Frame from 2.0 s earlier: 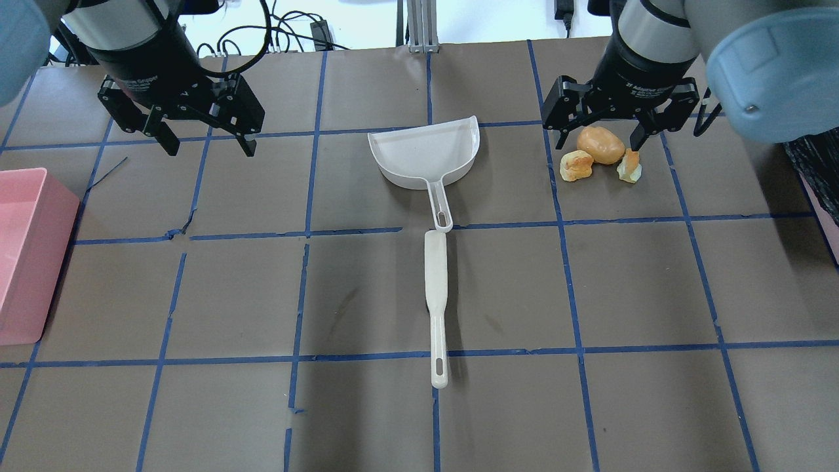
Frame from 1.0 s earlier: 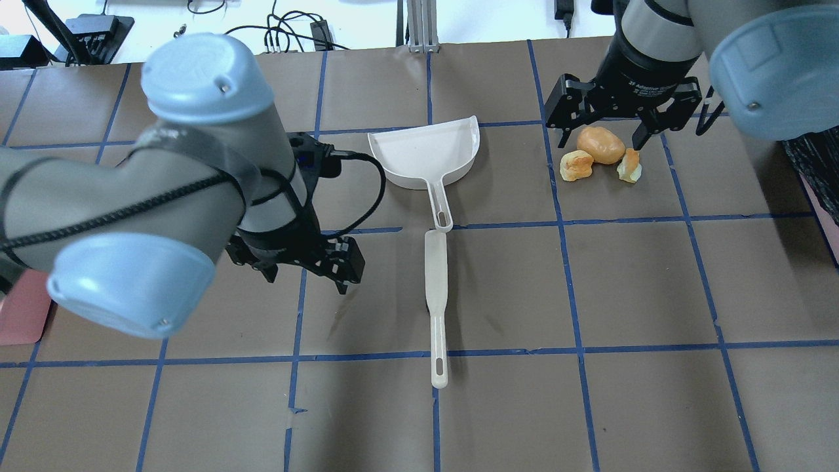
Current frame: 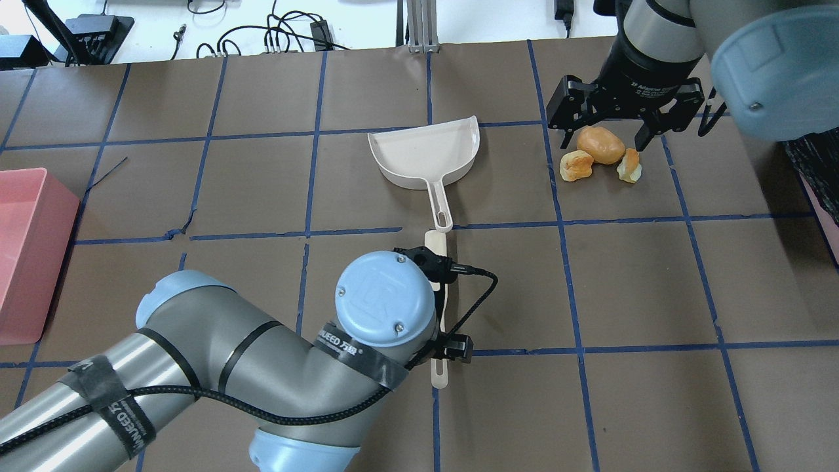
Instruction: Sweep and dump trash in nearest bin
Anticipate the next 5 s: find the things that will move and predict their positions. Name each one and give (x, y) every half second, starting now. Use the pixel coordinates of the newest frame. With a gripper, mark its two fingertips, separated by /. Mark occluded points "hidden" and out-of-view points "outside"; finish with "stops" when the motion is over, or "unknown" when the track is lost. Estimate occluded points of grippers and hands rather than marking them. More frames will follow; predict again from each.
white hand brush: (437, 303) (437, 303) (437, 303) (437, 303) (437, 303) (437, 303) (440, 303) (433, 305) (402, 298) (359, 286) (328, 276)
robot's left gripper: (388, 340)/(446, 351) (403, 348)/(459, 355) (415, 352)/(468, 358) (417, 357)/(463, 362) (417, 356)/(457, 363) (423, 356)/(449, 360) (428, 356)/(444, 359) (414, 362)/(430, 364) (366, 370)/(383, 373) (326, 353)/(343, 356) (302, 328)/(318, 330)
robot's right gripper: (564, 144)/(633, 147) (564, 144)/(633, 147) (561, 145)/(630, 148) (561, 145)/(630, 148) (561, 144)/(630, 147) (560, 139)/(629, 142) (559, 137)/(628, 139) (554, 138)/(620, 140) (537, 154)/(593, 152) (483, 176)/(535, 172) (431, 201)/(479, 191)

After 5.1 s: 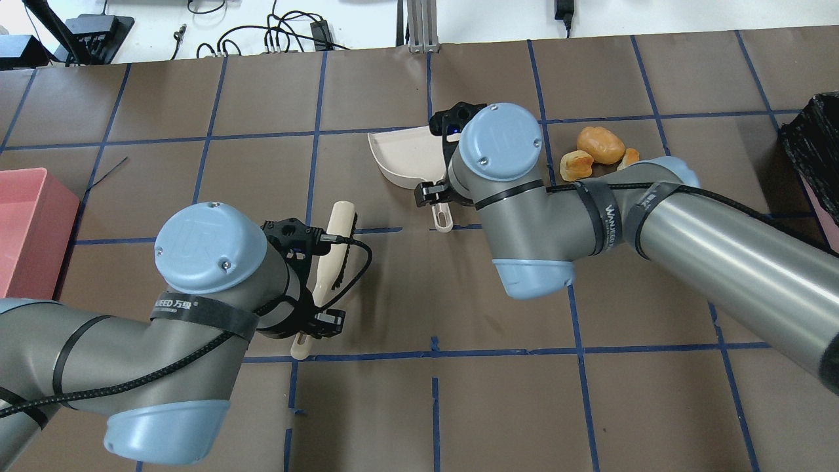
white hand brush: (326, 274) (318, 266) (316, 263) (316, 261) (346, 228) (381, 191) (416, 154) (496, 131) (543, 138) (562, 150) (570, 160)
white dustpan: (426, 159) (426, 159) (426, 159) (424, 146) (503, 135) (594, 125) (685, 114) (716, 126) (706, 144) (703, 154) (701, 157)
robot's left gripper: (300, 325)/(317, 327) (294, 319)/(311, 321) (293, 317)/(310, 319) (293, 315)/(309, 317) (294, 301)/(311, 303) (320, 265)/(336, 264) (404, 208)/(421, 208) (481, 179)/(498, 178) (525, 188)/(540, 187) (544, 200)/(559, 198) (558, 211)/(572, 210)
robot's right gripper: (426, 206)/(474, 196) (416, 212)/(461, 203) (422, 215)/(451, 209) (434, 201)/(451, 197) (521, 151)/(539, 145) (683, 127)/(697, 115) (814, 113)/(818, 97) (835, 110)/(833, 94) (806, 130)/(799, 116) (800, 130)/(793, 116) (793, 139)/(786, 126)

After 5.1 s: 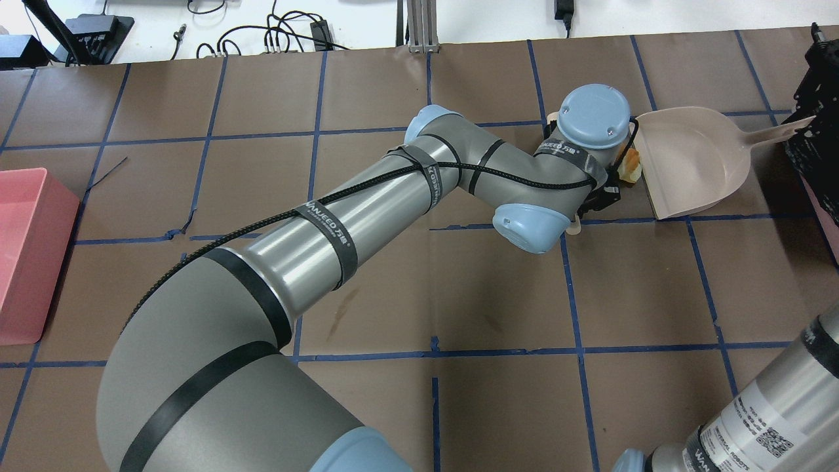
white hand brush: (572, 163) (589, 168) (606, 174) (622, 181) (632, 187) (637, 185) (642, 179) (646, 171) (646, 163) (631, 145) (588, 141)
white dustpan: (700, 157) (689, 156) (677, 155) (664, 154) (651, 153) (647, 153) (644, 152) (642, 150) (641, 149) (641, 149) (655, 145)
robot's left gripper: (561, 214)/(576, 213) (576, 217)/(591, 216) (599, 218)/(614, 217) (612, 225)/(627, 225) (624, 234)/(639, 234) (632, 231)/(648, 230) (637, 227)/(654, 226) (645, 220)/(662, 218) (646, 214)/(663, 212) (636, 200)/(653, 198) (593, 166)/(609, 164)
robot's right gripper: (792, 140)/(785, 127) (786, 140)/(779, 127) (770, 138)/(764, 125) (753, 134)/(746, 121) (740, 132)/(733, 120) (736, 132)/(730, 119) (734, 132)/(727, 119) (728, 131)/(722, 119) (727, 131)/(721, 118) (728, 132)/(722, 119) (742, 131)/(736, 118)

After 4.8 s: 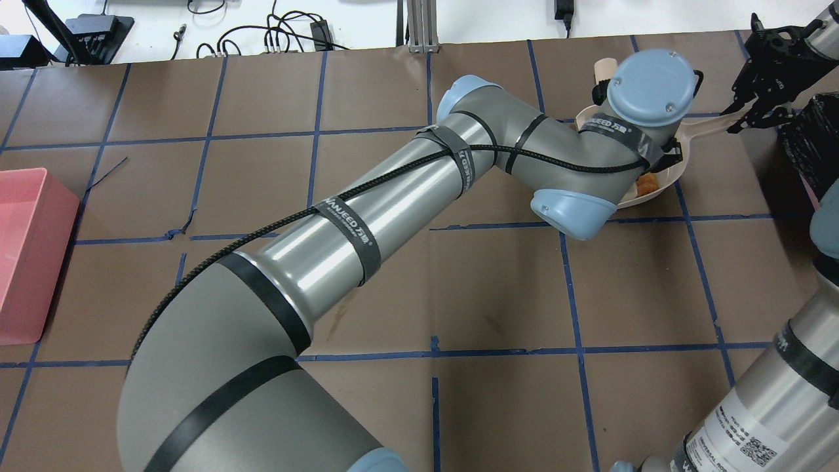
white hand brush: (616, 128) (532, 164) (448, 200) (415, 251) (416, 284) (424, 293) (428, 295) (438, 297) (450, 299) stops
white dustpan: (640, 149) (684, 136) (729, 123) (798, 129) hidden hidden hidden hidden hidden hidden (786, 133)
orange-crusted bread chunk: (644, 182) (679, 171) (715, 159) hidden hidden hidden hidden hidden hidden hidden hidden
robot's left gripper: (614, 177)/(630, 175) (525, 172)/(541, 169) (433, 243)/(449, 241) (400, 317)/(416, 316) (406, 336)/(423, 336) (414, 343)/(430, 344) (417, 343)/(433, 343) (406, 342)/(441, 343) (405, 338)/(445, 340) (400, 323)/(446, 324) (374, 278)/(424, 274)
robot's right gripper: (730, 131)/(724, 118) (792, 127)/(787, 113) (833, 124)/(829, 109) outside outside outside outside outside outside outside outside

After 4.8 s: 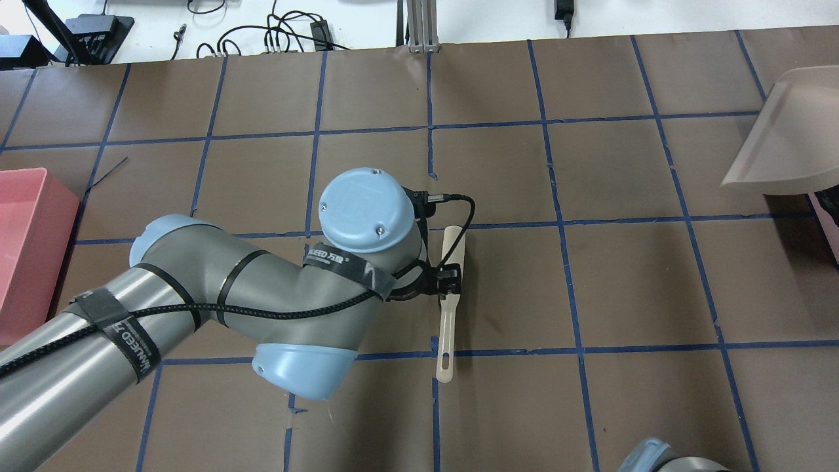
white dustpan: (801, 135) (757, 129) (625, 126) (558, 122) (493, 127) (441, 128) (420, 134) (425, 143) stops
robot's left gripper: (389, 294)/(439, 292) (327, 253)/(381, 250) (237, 200)/(302, 199) (161, 167)/(236, 166) (146, 161)/(218, 157) (133, 157)/(207, 156) (146, 147)/(218, 145) (172, 152)/(242, 152) stops
robot's right gripper: outside (817, 137)/(832, 126) (693, 134)/(710, 127) (603, 130)/(623, 125) (527, 136)/(546, 133) (455, 146)/(474, 145) (426, 160)/(444, 158) (421, 172)/(438, 170) (421, 182)/(439, 180) (418, 182)/(464, 178) (469, 146)/(526, 144)

